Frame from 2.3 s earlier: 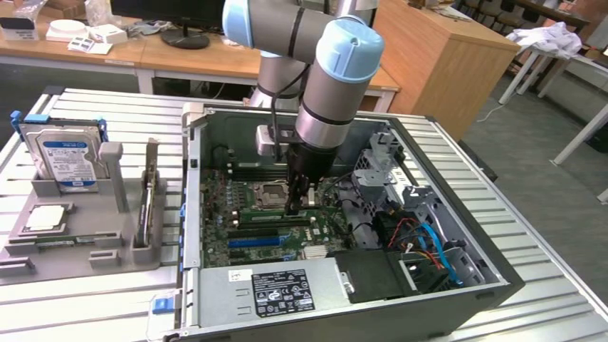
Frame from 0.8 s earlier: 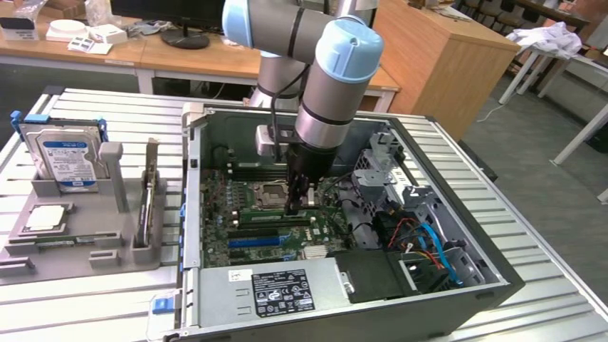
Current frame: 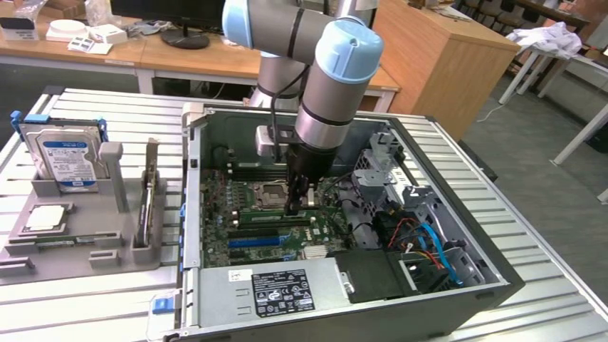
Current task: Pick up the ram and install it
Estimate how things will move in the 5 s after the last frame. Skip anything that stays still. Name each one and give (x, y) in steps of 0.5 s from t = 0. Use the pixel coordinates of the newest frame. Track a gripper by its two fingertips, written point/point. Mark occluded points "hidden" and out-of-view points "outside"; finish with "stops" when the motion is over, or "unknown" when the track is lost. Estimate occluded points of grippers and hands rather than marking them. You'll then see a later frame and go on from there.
black robot gripper: (292, 216)/(292, 212) (292, 216)/(292, 212) (292, 216)/(292, 212) (292, 216)/(292, 213) (292, 217)/(292, 213) (292, 217)/(292, 212) (292, 217)/(292, 212) (292, 218)/(292, 211) (292, 219)/(292, 211) (294, 212)/(294, 205) (296, 206)/(296, 200)

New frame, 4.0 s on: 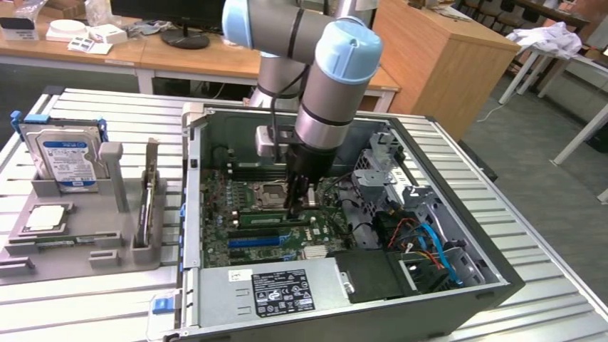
black robot gripper: (292, 219)/(292, 211) (294, 212)/(294, 205) (296, 206)/(296, 200) (298, 200)/(298, 194) (300, 194)/(300, 188) (302, 188)/(302, 183) (303, 183)/(303, 177) (305, 177)/(305, 171) (306, 175)/(306, 169) stops

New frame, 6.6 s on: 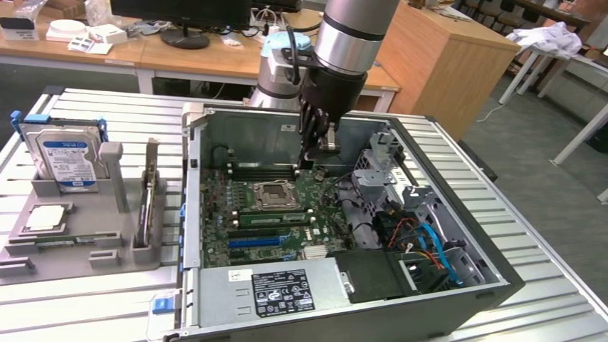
black robot gripper: (306, 169)/(306, 166) (309, 169)/(309, 166) (313, 169)/(313, 166) (316, 169)/(316, 166) (320, 169)/(320, 166) stops

